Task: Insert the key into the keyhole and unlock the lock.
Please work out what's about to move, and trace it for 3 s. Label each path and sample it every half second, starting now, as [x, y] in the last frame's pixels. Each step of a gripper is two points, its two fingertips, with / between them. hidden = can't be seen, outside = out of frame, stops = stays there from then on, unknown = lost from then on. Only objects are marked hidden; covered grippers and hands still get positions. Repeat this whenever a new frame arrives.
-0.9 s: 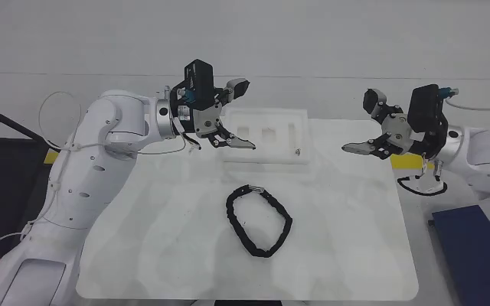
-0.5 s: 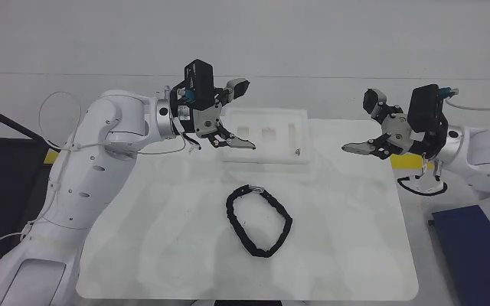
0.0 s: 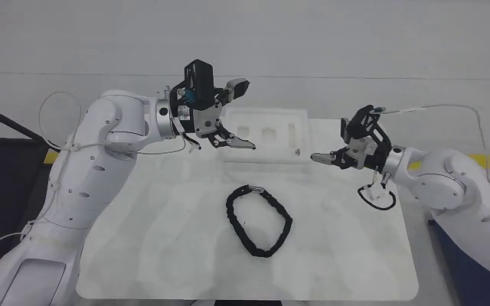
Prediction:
right gripper: [311, 157]/[342, 119] [292, 151]/[326, 130] [283, 151]/[314, 139] [277, 152]/[306, 144] [273, 153]/[302, 147] stops

